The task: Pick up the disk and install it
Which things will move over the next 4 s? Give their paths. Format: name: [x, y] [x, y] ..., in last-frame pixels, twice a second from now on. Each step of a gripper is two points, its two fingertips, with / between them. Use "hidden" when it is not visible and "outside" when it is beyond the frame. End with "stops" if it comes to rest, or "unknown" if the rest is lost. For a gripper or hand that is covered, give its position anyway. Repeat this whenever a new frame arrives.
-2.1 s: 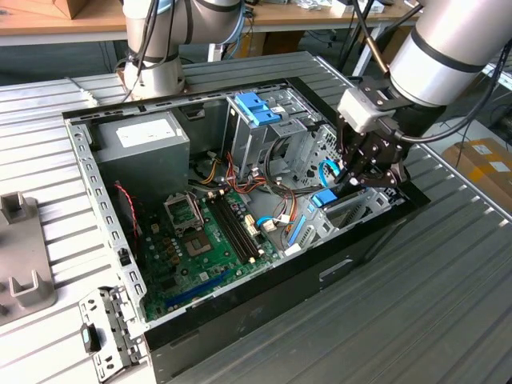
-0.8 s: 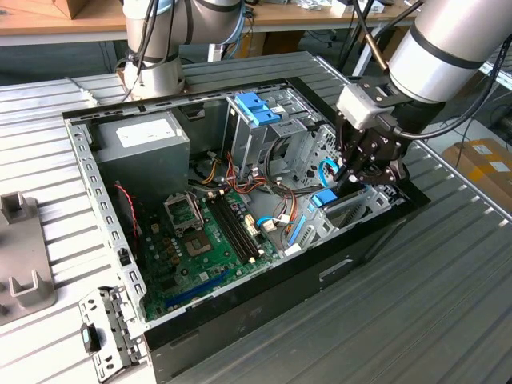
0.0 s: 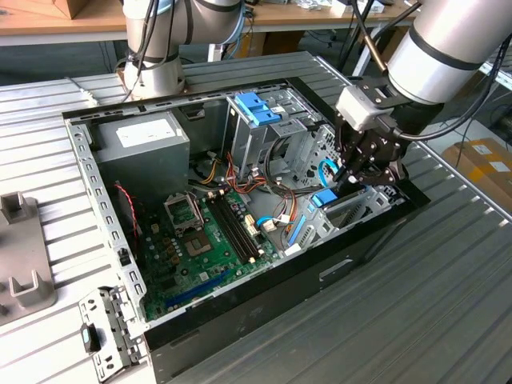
gripper: [343, 180]/[346, 183] [345, 180]/[347, 183] [342, 184]/[345, 188] [339, 182]/[347, 192] [339, 182]/[346, 191] [339, 177]/[346, 187] [340, 172]/[347, 182] [341, 166]/[349, 176] [346, 163]/[353, 173]

